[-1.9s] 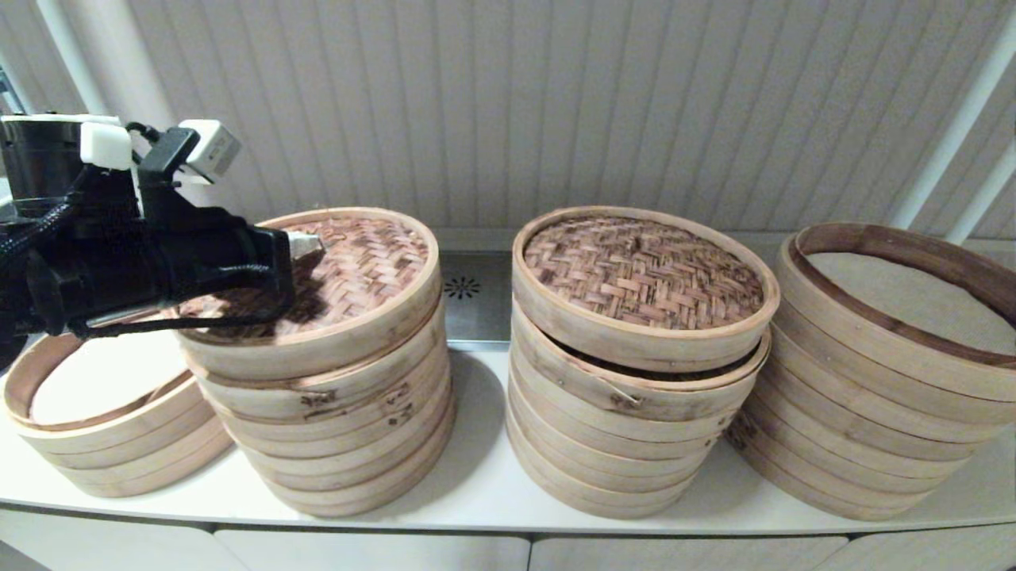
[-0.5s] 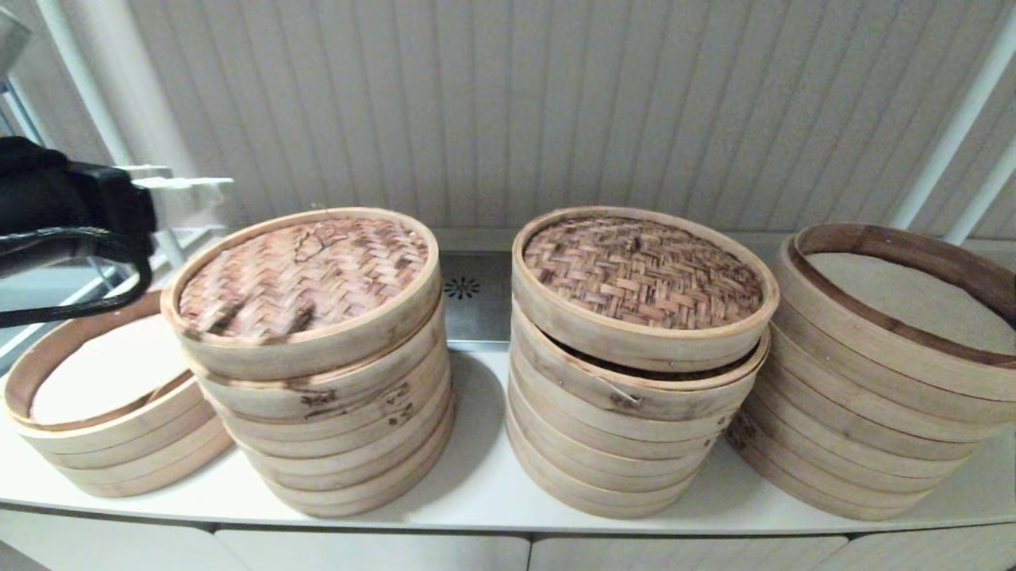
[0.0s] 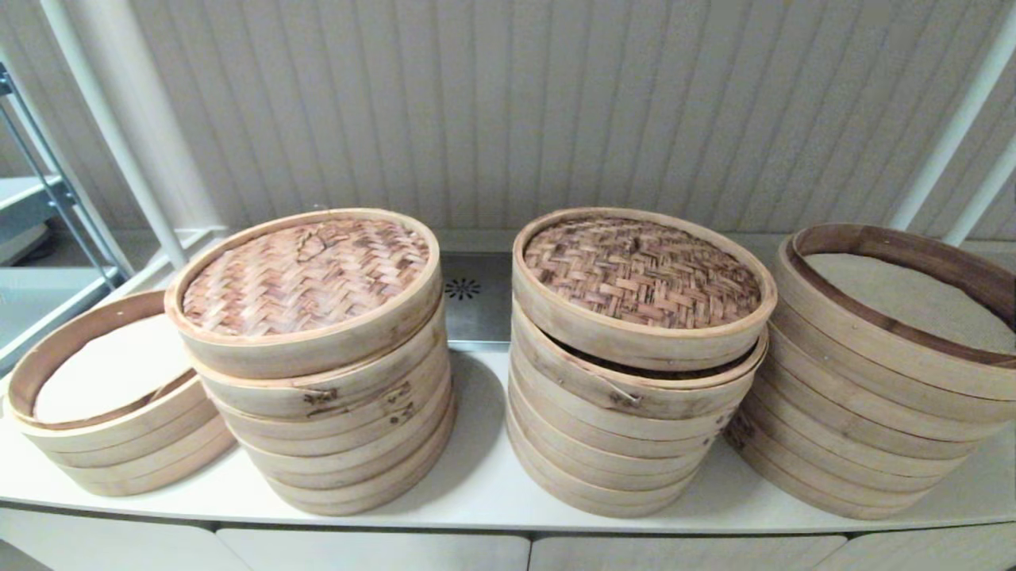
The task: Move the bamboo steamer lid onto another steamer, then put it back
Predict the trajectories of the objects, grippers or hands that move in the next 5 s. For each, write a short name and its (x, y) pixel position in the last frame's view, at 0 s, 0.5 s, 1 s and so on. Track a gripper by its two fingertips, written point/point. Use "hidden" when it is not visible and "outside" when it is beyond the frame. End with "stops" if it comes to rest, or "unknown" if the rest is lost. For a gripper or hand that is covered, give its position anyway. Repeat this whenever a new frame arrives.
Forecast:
robot's right gripper: outside outside outside outside outside outside outside outside outside outside (796, 193)/(804, 192)

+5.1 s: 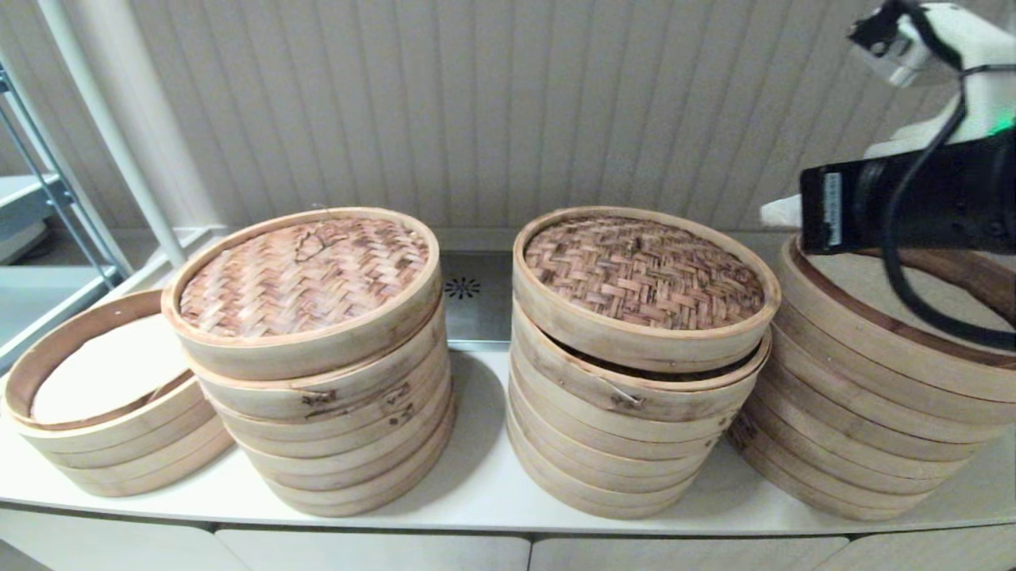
dark woven bamboo steamer lid: (645, 287) (645, 287) (645, 287) (647, 284) (660, 271) (673, 257) (705, 248) (787, 251) (870, 254) (926, 258) (929, 267)
robot's right gripper: (766, 199)/(783, 196) (640, 212)/(706, 205) (596, 226)/(674, 220) (612, 235)/(650, 233) (630, 242)/(636, 241) (643, 205)/(649, 205) (690, 164)/(697, 164) (783, 130)/(791, 130) (894, 152)/(902, 152) (956, 198)/(965, 198) (966, 212)/(975, 213)

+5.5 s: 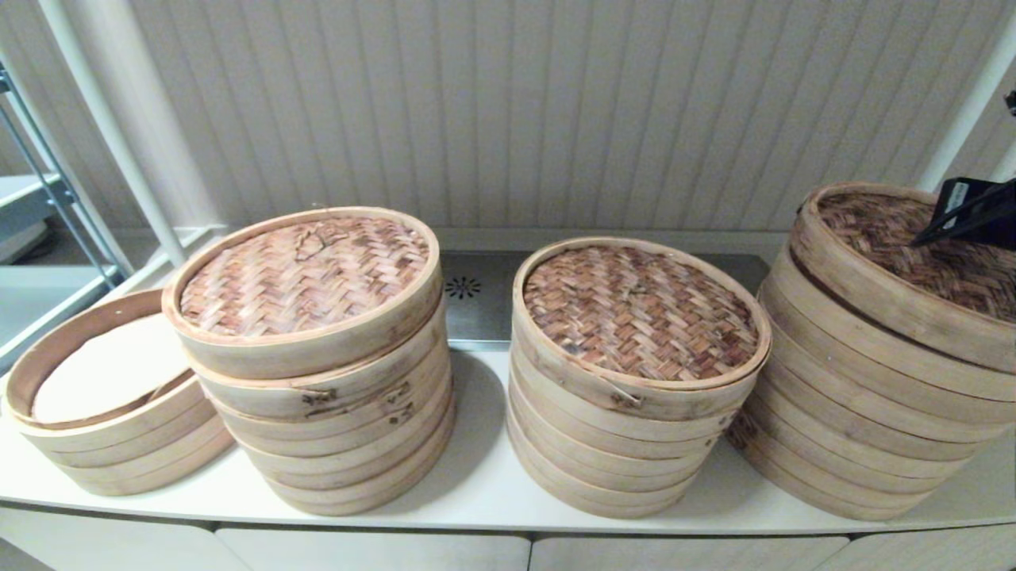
robot's right gripper: (948, 210)/(955, 211) (932, 219)/(940, 220) (925, 222)/(932, 223) (907, 217)/(950, 223) (951, 176)/outside outside outside outside outside outside outside

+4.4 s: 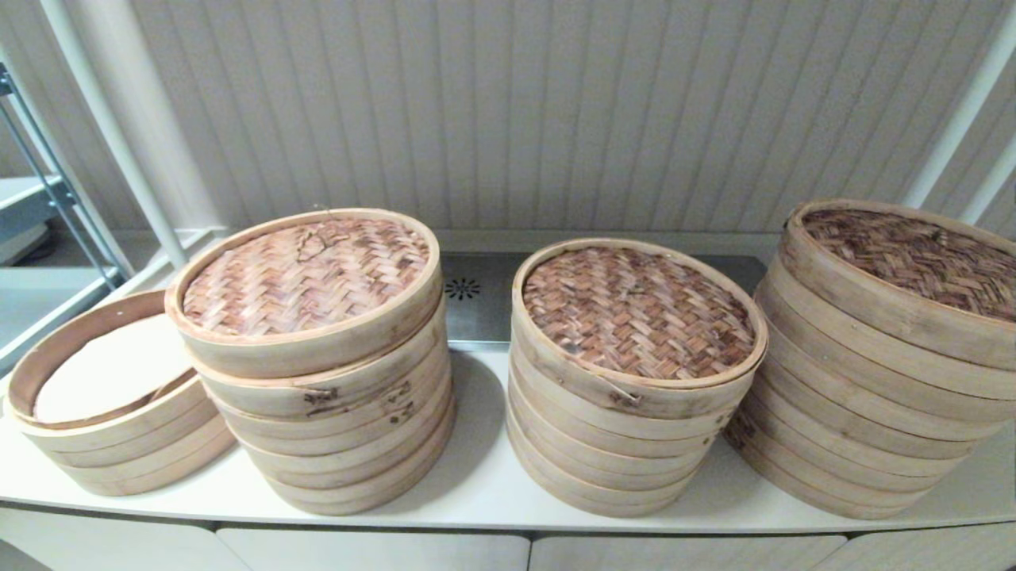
light woven bamboo steamer lid: (303, 293) (303, 293) (303, 293) (303, 293) (303, 293) (303, 293) (303, 293) (303, 293) (297, 292) (265, 274) (175, 254)
robot's left gripper: outside outside outside (162, 214)/(178, 215) (264, 242)/(316, 249) (284, 242)/(348, 254) (296, 247)/(343, 257) (319, 251)/(321, 251) (311, 236)/(313, 236) (277, 212)/(278, 212) (187, 192)/(189, 192)

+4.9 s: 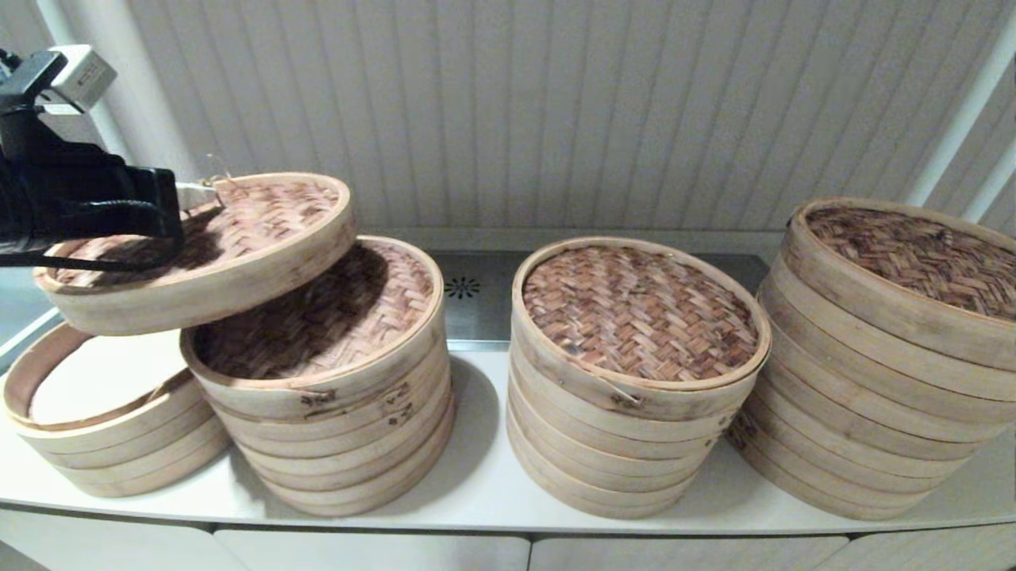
light woven bamboo steamer lid: (197, 255) (116, 251) (55, 264) (32, 297) (53, 327) (69, 337) (96, 349) stops
robot's left gripper: (211, 194)/(212, 194) (113, 191)/(114, 191) (26, 208)/(27, 208) outside/(0, 250) (26, 284)/(28, 284) (55, 291)/(57, 291) (109, 303)/(110, 303) (114, 306)/(116, 306) (101, 310)/(102, 310) (103, 315)/(104, 315) (64, 299)/(115, 296)

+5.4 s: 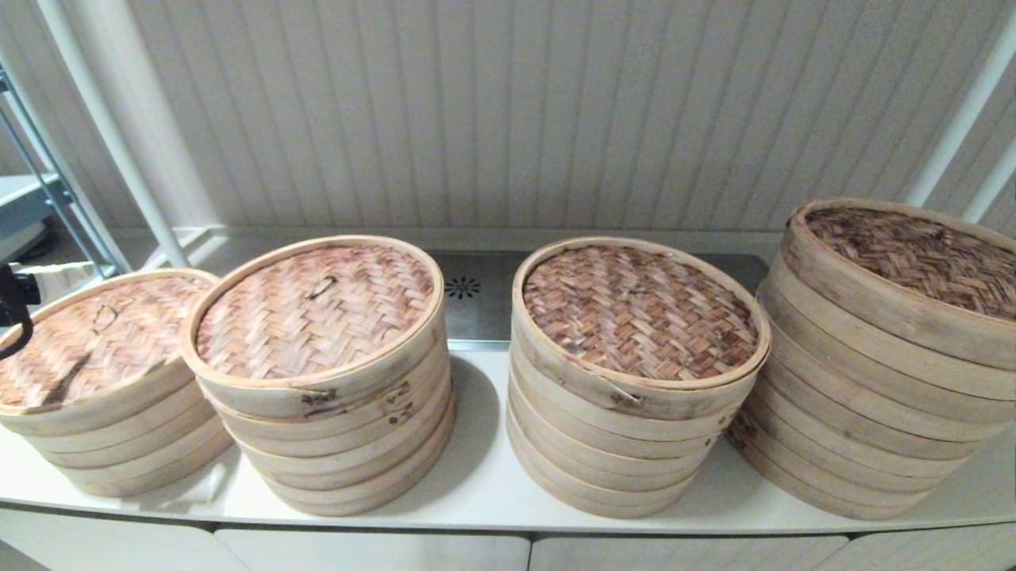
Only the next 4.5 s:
robot's left gripper: (17, 271)/(94, 268) (119, 306)/(121, 306) (105, 413)/(107, 413) (93, 524)/(95, 524) outside outside outside outside outside outside

